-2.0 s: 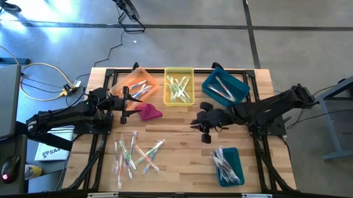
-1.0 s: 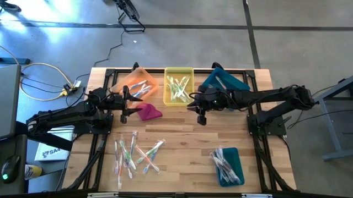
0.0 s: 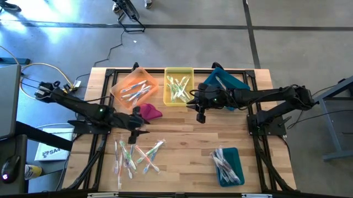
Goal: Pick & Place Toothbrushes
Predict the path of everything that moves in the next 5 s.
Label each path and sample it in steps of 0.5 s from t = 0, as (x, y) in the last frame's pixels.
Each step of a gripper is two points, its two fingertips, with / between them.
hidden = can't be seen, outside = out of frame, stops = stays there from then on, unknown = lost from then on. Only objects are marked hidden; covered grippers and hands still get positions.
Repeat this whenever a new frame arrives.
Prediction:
green wrapped toothbrush: (151, 151) (151, 151) (151, 151) (151, 151) (151, 151) (151, 151) (148, 148) (158, 127) (168, 105) (176, 88) (179, 86)
orange wrapped toothbrush: (147, 158) (147, 158) (147, 158) (147, 158) (147, 158) (147, 158) (148, 160) (151, 156) (154, 153) (156, 150) (156, 150)
robot's left gripper: (151, 124)/(150, 132) (145, 135)/(144, 142) (153, 142)/(152, 149) (152, 144)/(152, 151) (151, 144)/(152, 151) (151, 145)/(151, 151) (151, 148)/(151, 148) (162, 135)/(162, 136) (170, 111)/(170, 112) (177, 82)/(177, 83) (183, 82)/(183, 83)
robot's right gripper: (187, 106)/(187, 104) (187, 106)/(188, 104) (187, 106)/(188, 104) (187, 106)/(188, 104) (189, 107)/(189, 105) (189, 107)/(189, 105) (189, 108)/(189, 106) (192, 110)/(192, 108) (199, 112)/(199, 110) (202, 117)/(202, 114) (202, 116)/(202, 114)

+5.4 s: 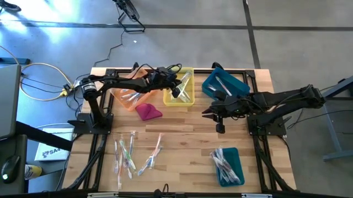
robot's left gripper: (181, 82)/(181, 82) (178, 86)/(178, 86) (177, 84)/(179, 87) (178, 83)/(179, 87) (178, 83)/(180, 86) (178, 84)/(179, 89) (173, 97)/(174, 102) (157, 111)/(157, 116) (149, 121)/(149, 126) (149, 121)/(149, 126) (149, 124)/(148, 129)
robot's right gripper: (202, 116)/(202, 114) (202, 116)/(202, 114) (202, 116)/(202, 114) (202, 116)/(202, 114) (200, 115)/(200, 112) (199, 111)/(200, 109) (195, 114)/(196, 112) (189, 116)/(190, 114) stops

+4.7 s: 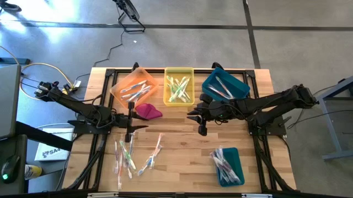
robot's left gripper: (149, 121)/(149, 126) (149, 124)/(148, 129) (149, 124)/(148, 129) (149, 124)/(148, 129) (155, 127)/(154, 132) (155, 138)/(154, 143) (158, 143)/(157, 148) (157, 145)/(158, 150) (152, 147)/(153, 151) (154, 141)/(156, 145) (156, 137)/(158, 141)
robot's right gripper: (187, 117)/(187, 115) (188, 118)/(188, 116) (190, 124)/(190, 124) (190, 123)/(190, 123) (190, 128)/(190, 127) (193, 129)/(193, 129) (197, 134)/(197, 134) (197, 133)/(197, 133) stops

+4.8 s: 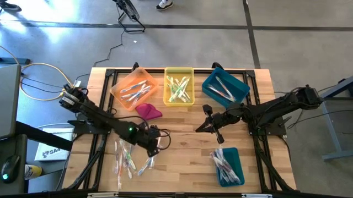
orange wrapped toothbrush: (156, 150) (156, 150) (155, 147) (154, 145) (154, 142) (157, 139) (161, 130) (170, 114) (180, 101) (179, 90) (180, 88)
blue wrapped toothbrush: (149, 161) (149, 161) (147, 158) (144, 156) (143, 153) (144, 148) (145, 145) stops
robot's left gripper: (156, 137)/(158, 141) (155, 137)/(159, 143) (156, 139)/(160, 145) (156, 139)/(159, 144) (158, 142)/(159, 143) (172, 144)/(172, 144) (175, 130)/(175, 130) (180, 115)/(179, 116) (183, 99)/(182, 99) (180, 90)/(180, 90) (180, 86)/(180, 87)
robot's right gripper: (196, 131)/(196, 131) (196, 131)/(196, 131) (195, 129)/(195, 129) (195, 130)/(195, 129) (195, 130)/(195, 130) (196, 131)/(195, 131) (199, 132)/(199, 131) (200, 129)/(200, 129) (199, 110)/(199, 110) (197, 94)/(197, 94) (186, 94)/(186, 92)

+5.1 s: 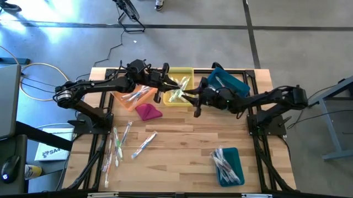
orange wrapped toothbrush: (180, 88) (180, 90) (182, 91) (183, 93) (184, 94) (184, 95) (183, 95) (182, 95) (193, 85) (212, 85) (218, 88)
robot's left gripper: (180, 87)/(180, 88) (181, 89)/(181, 89) (183, 89)/(183, 90) (184, 90)/(184, 91) (186, 92)/(186, 92) (186, 93)/(186, 93) (187, 89)/(185, 96) (184, 88)/(181, 97) (177, 82)/(174, 90) stops
robot's right gripper: (183, 94)/(183, 91) (178, 96)/(179, 89) (178, 94)/(179, 89) (178, 94)/(179, 91) (179, 93)/(179, 93) (178, 94)/(179, 93) (178, 94)/(178, 94) (178, 94)/(179, 93) (187, 86)/(187, 85) (211, 75)/(212, 74) (220, 78)/(220, 78)

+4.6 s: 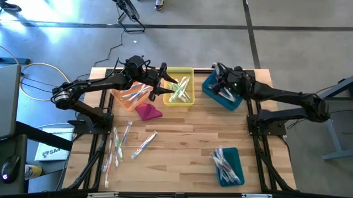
orange wrapped toothbrush: (216, 86) (218, 89) (221, 91) stops
robot's left gripper: (177, 83)/(174, 92) (177, 84)/(174, 92) (177, 84)/(174, 93) (177, 85)/(174, 93) (177, 85)/(175, 93) (177, 81)/(176, 89) (176, 92)/(175, 94) (162, 95)/(162, 95) (149, 104)/(149, 104) (146, 114)/(146, 114) (139, 125)/(139, 125)
robot's right gripper: (215, 74)/(215, 74) (220, 80)/(221, 80) (222, 88)/(222, 88) (220, 89)/(223, 87) (212, 82)/(214, 81) (203, 83)/(203, 83) (199, 88)/(199, 88) (197, 91)/(197, 91) (196, 91)/(196, 91) (195, 93)/(195, 93) (195, 94)/(195, 94)

